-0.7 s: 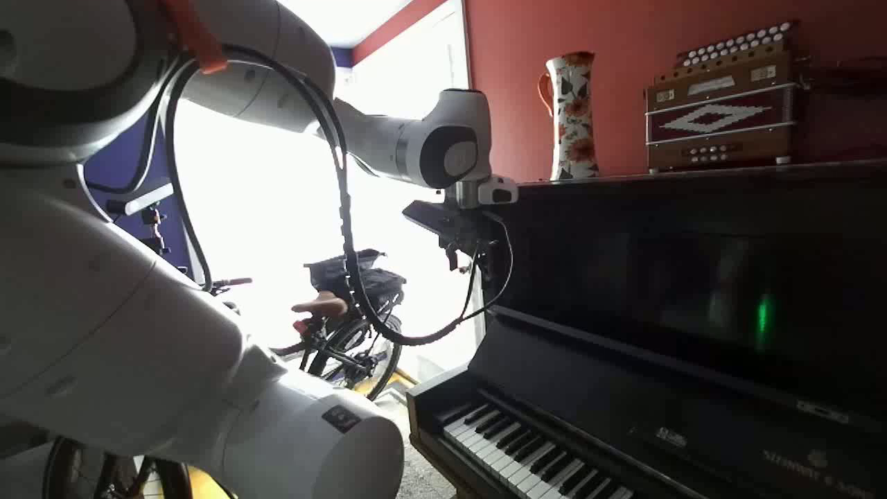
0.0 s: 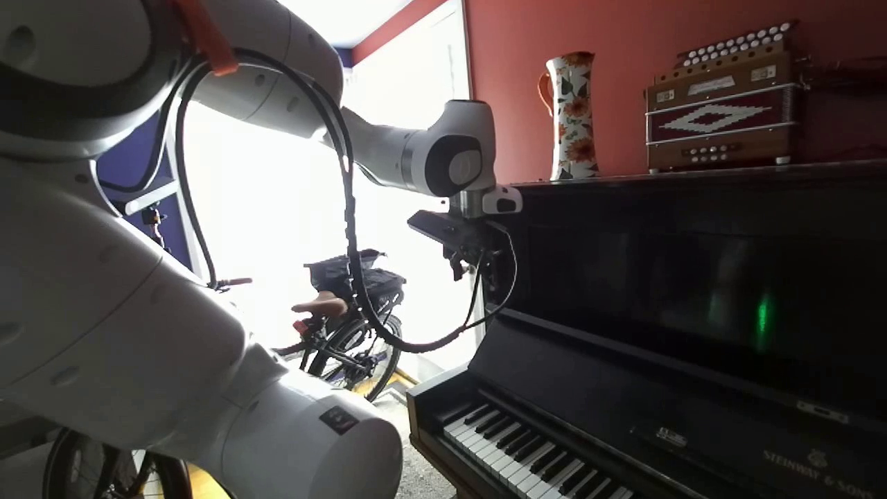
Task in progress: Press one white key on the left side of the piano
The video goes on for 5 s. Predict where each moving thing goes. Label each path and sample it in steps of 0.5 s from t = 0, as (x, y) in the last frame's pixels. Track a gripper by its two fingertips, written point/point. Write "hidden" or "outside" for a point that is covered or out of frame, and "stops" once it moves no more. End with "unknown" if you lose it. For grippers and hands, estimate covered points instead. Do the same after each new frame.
gripper: (492, 299)/(461, 282) (498, 382)/(466, 364) (492, 444)/(459, 424) (492, 447)/(459, 427) (489, 452)/(471, 442) (494, 452)/(494, 451) (499, 459)/(499, 459) (499, 463)/(499, 463) stops

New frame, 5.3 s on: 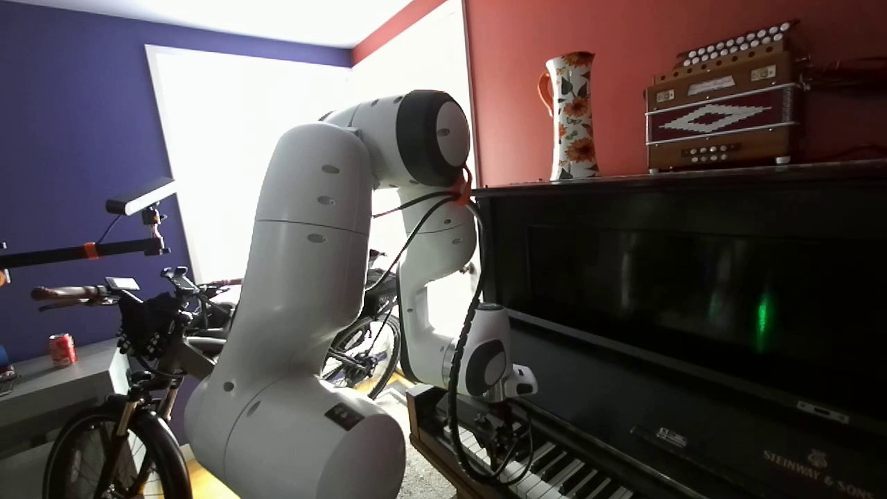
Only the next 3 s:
gripper: (497, 470)/(497, 469) (501, 464)/(501, 463) (508, 452)/(504, 451) (515, 450)/(494, 440) (521, 437)/(485, 423) (517, 396)/(481, 387) (503, 355)/(469, 350)

